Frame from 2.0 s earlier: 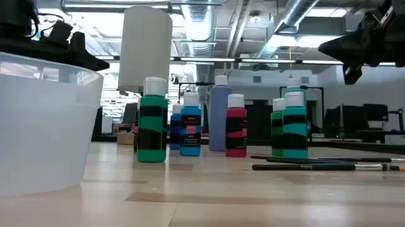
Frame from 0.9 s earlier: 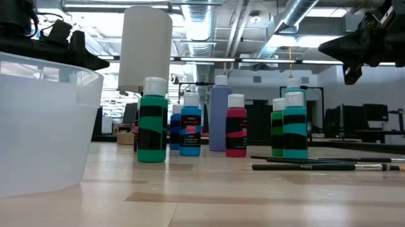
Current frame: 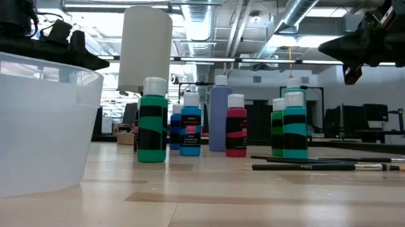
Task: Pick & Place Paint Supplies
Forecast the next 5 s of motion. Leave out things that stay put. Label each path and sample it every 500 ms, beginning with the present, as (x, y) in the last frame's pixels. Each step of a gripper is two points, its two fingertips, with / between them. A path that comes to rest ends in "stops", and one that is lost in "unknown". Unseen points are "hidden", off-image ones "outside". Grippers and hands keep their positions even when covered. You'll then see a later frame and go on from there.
black paint bottle: (143, 127) (143, 127) (143, 127) (143, 127) (143, 127) (143, 127) (143, 127) (143, 126) (146, 119) (148, 113) (142, 83)
robot's left gripper: (111, 61)/(112, 60) (112, 57)/(112, 57) (124, 31)/(125, 26) (157, 54)/(158, 40) (158, 70)/(153, 56) (158, 75)/(152, 66) (157, 96)/(152, 90) (153, 99)/(149, 96) (153, 98)/(150, 96) (152, 96)/(151, 95) (151, 53)/(150, 50)

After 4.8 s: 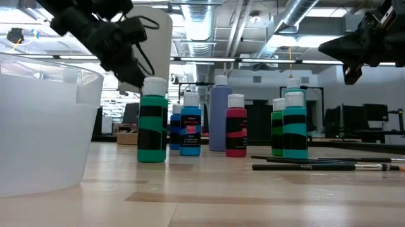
black paint bottle: (149, 108) (130, 44) (81, 40) (29, 44) hidden hidden hidden hidden hidden hidden hidden
robot's left gripper: (155, 77)/(154, 75) (134, 18)/(130, 12) (101, 14)/(96, 5) (68, 20)/(60, 9) (61, 65)/(53, 59) (75, 61)/(68, 56) (79, 61)/(72, 57) (81, 70)/(73, 67) (85, 73)/(65, 64) (117, 37)/(104, 25) (156, 47)/(150, 39)

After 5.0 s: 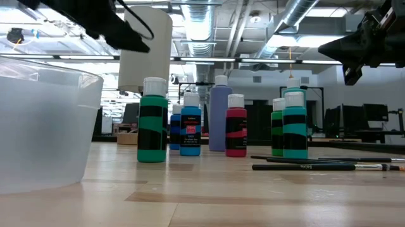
red paint bottle: hidden hidden hidden hidden hidden hidden (87, 4) (55, 14) (13, 37) (11, 84) (14, 104)
translucent plastic tub: (42, 124) (42, 124) (42, 124) (42, 124) (42, 124) (42, 124) (42, 124) (42, 124) (42, 124) (37, 125) (34, 125)
robot's left gripper: (156, 47)/(150, 39) (172, 68)/(164, 64) (176, 88)/(167, 88) (171, 93)/(164, 93) (171, 91)/(166, 90) (173, 66)/(169, 64) outside outside (52, 0)/outside (52, 44)/(37, 37) (53, 61)/(39, 55)

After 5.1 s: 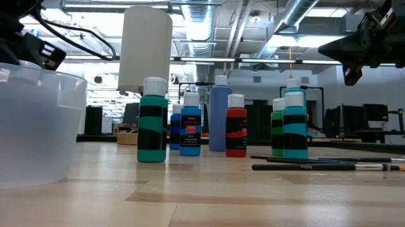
robot's left gripper: (55, 61)/(40, 55) (61, 62)/(40, 54) (63, 62)/(43, 54) (68, 59)/(48, 50) (123, 37)/(118, 34) (161, 48)/(160, 43) (180, 75)/(181, 74) (185, 91)/(185, 91) (185, 99)/(185, 100) (184, 102)/(183, 103) (184, 102)/(184, 103)

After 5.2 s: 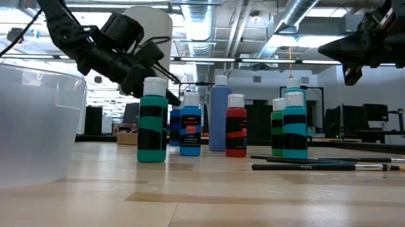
dark blue paint bottle: (177, 124) (148, 76) hidden hidden hidden hidden hidden hidden hidden hidden hidden
robot's left gripper: (184, 95)/(183, 95) (155, 47)/(151, 44) (96, 1)/outside outside outside outside (12, 11)/outside (15, 10)/outside (15, 29)/outside (15, 50)/outside (26, 54)/outside

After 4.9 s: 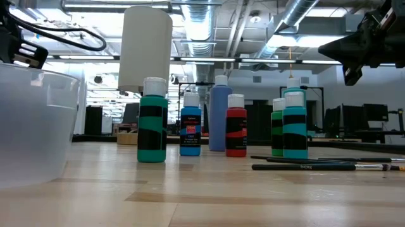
robot's left gripper: (19, 53)/outside (31, 55)/outside outside outside (68, 6)/(67, 6) (47, 49)/(47, 49) (38, 69)/(38, 69) (39, 71)/(39, 71) (66, 30)/(66, 30) outside (182, 35)/(162, 28)

